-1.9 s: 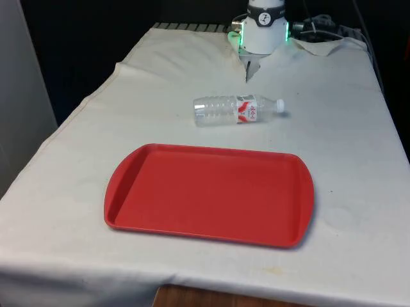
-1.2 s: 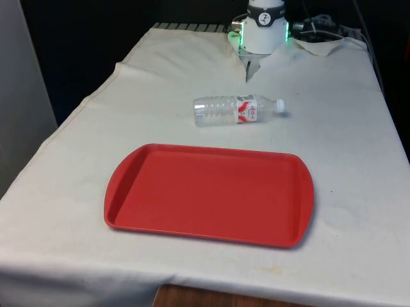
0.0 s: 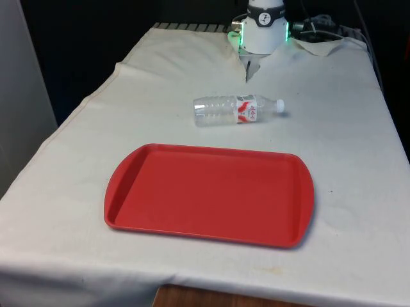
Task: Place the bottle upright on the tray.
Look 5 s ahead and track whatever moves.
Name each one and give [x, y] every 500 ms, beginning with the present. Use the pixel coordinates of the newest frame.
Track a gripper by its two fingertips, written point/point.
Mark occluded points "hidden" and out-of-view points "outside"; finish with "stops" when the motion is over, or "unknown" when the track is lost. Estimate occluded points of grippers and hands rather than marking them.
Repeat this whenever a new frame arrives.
black two-finger gripper: outside outside outside [239, 37]/[284, 35] [237, 53]/[281, 51] [236, 70]/[278, 67] [234, 85]/[274, 83] [233, 90]/[272, 88] [235, 91]/[274, 89] stops

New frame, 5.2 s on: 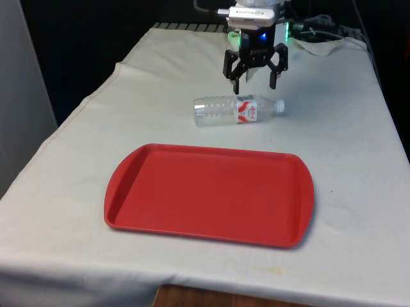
black two-finger gripper: [237, 93]/[273, 88] [238, 94]/[272, 88] [238, 97]/[271, 89] [238, 96]/[270, 88] [237, 95]/[267, 86] [235, 93]/[264, 83] [235, 92]/[262, 81] [236, 92]/[261, 81] [237, 93]/[259, 80] [239, 93]/[258, 80] [241, 93]/[256, 79]

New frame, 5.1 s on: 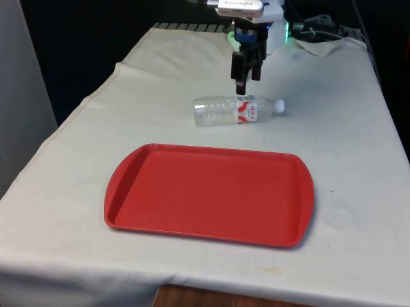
black two-finger gripper: [241, 93]/[256, 79] [243, 94]/[254, 79] [245, 94]/[252, 79] [247, 95]/[250, 79] [249, 95]/[249, 79] [251, 95]/[247, 79] [253, 95]/[245, 79] [255, 95]/[244, 79] stops

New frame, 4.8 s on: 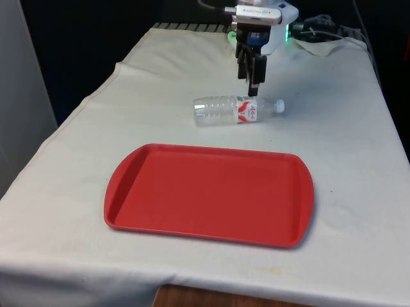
black two-finger gripper: [252, 95]/[242, 78] [253, 95]/[242, 78] [250, 96]/[239, 78] [247, 96]/[236, 78] [244, 96]/[233, 77] [241, 95]/[230, 76] [238, 93]/[229, 75] [237, 92]/[228, 73] [236, 90]/[228, 72] [238, 92]/[230, 74] [243, 97]/[235, 80]

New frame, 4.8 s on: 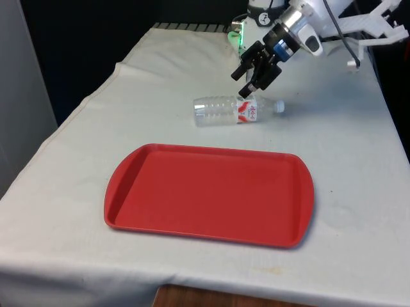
black two-finger gripper: [242, 96]/[234, 78] [244, 100]/[236, 83] [247, 104]/[239, 88] [248, 108]/[240, 91] [248, 112]/[240, 95] [248, 116]/[241, 98] [250, 116]/[243, 98] stops

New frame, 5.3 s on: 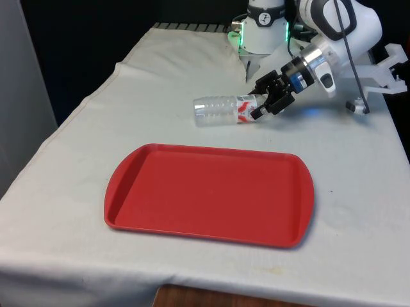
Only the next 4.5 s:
clear plastic water bottle: [236, 110] [236, 110] [237, 107] [237, 104] [236, 97] [236, 92] [236, 89] [235, 87] [234, 86] [232, 85]
black two-finger gripper: [253, 116]/[245, 98] [249, 114]/[244, 102] [247, 110]/[245, 105] [247, 107]/[245, 102] [248, 101]/[245, 96] [248, 97]/[245, 91] [248, 93]/[245, 88] [247, 92]/[245, 86] [246, 91]/[243, 85] [244, 90]/[242, 84]

